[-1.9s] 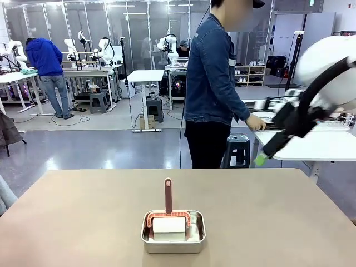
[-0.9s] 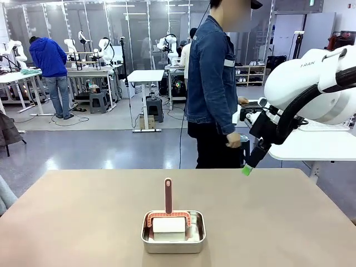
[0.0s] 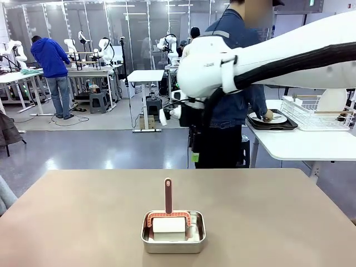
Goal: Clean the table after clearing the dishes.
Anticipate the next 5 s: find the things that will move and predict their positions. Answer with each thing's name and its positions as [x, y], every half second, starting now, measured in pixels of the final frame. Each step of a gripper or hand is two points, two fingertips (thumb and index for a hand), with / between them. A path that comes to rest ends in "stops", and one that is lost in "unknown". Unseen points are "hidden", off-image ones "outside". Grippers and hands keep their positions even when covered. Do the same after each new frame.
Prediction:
pink lint roller: [169, 215] [169, 215] [169, 215] [169, 215] [169, 215] [169, 215] [170, 211] [173, 189] [224, 158] [236, 167] [229, 173]
metal spoon: [270, 118] [270, 117] hidden hidden hidden hidden hidden hidden [294, 97] [295, 101] hidden
human hand on the left: [271, 117]/[269, 121] [275, 115]/[271, 119] outside outside outside outside outside outside [293, 81]/[293, 86] outside outside
robot's right gripper: [191, 148]/[193, 161] [176, 165]/[179, 177] [170, 179]/[172, 190] [167, 189]/[166, 201] [169, 196]/[169, 204] [169, 198]/[169, 202] [169, 199]/[169, 202] [174, 174]/[173, 177] [224, 142]/[221, 144] [246, 153]/[241, 152] [244, 150]/[240, 150]

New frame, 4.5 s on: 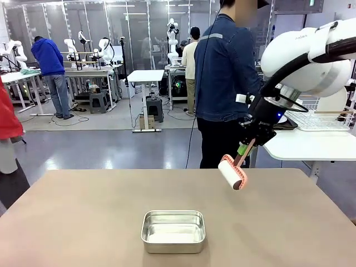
pink lint roller: [236, 167] [229, 173] [222, 179] [215, 187] [216, 198] [235, 202] [268, 203] [301, 204] [319, 195] [328, 183] [331, 182]
metal fork: hidden hidden hidden hidden [265, 90] [258, 89] [254, 92] [253, 95] [253, 92] [272, 90] [291, 95]
human hand on the left: outside outside outside outside [260, 90]/[259, 95] [257, 88]/[255, 94] [260, 88]/[258, 94] [257, 90]/[255, 96] [254, 92]/[251, 98] [272, 87]/[271, 93] [292, 88]/[291, 93]
human hand on the right: outside outside outside outside [264, 88]/[268, 92] [262, 84]/[267, 88] [261, 84]/[265, 86] [260, 87]/[265, 90] [257, 89]/[262, 93] stops
robot's right gripper: [246, 153]/[241, 152] [244, 150]/[240, 150] [238, 165]/[233, 163] [227, 176]/[223, 173] [228, 190]/[224, 187] [245, 193]/[242, 189] [284, 192]/[280, 189] [315, 192]/[310, 189] [334, 188]/[328, 186] [342, 162]/[336, 161] [344, 167]/[337, 166]

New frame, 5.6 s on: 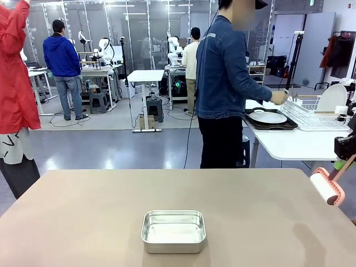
pink lint roller: [331, 182] [330, 180] [273, 147] [225, 163] [199, 179] [187, 188] [174, 198] [175, 205] [177, 211] [175, 215] [175, 215]
white plate: [268, 117] [268, 117] [264, 109] hidden hidden hidden hidden hidden hidden hidden hidden
human hand on the left: [288, 96]/[284, 102] [277, 119]/[274, 124] outside outside outside outside outside outside outside outside outside
robot's right gripper: [343, 167]/[337, 166] [342, 165]/[336, 165] [287, 128]/[283, 130] [224, 148]/[223, 153] [217, 154]/[216, 159] [215, 155]/[213, 160] [175, 179]/[176, 184] [172, 193]/[173, 197] [176, 196]/[177, 200] [175, 200]/[175, 203] [176, 193]/[175, 205]

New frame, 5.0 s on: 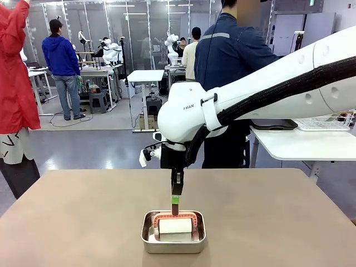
human hand on the left: outside [294, 121]/[287, 127] [236, 136]/[232, 141] [243, 131]/[239, 136] [245, 129]/[241, 134] [247, 127]/[243, 132] [230, 130]/[226, 135] [200, 135]/[196, 140] [156, 143]/[153, 147] [139, 151]/[136, 155] [141, 159]/[138, 165]
human hand on the right: outside outside outside outside outside outside outside [220, 133]/[222, 136] [207, 142]/[209, 145] [203, 154]/[206, 158] [207, 166]/[211, 170]
robot's right gripper: [176, 193]/[175, 205] [178, 180]/[178, 196] [181, 169]/[181, 186] [181, 170]/[181, 187] [181, 170]/[181, 187] [185, 161]/[183, 173] [247, 152]/[245, 145] [340, 191]/[344, 173] outside stops

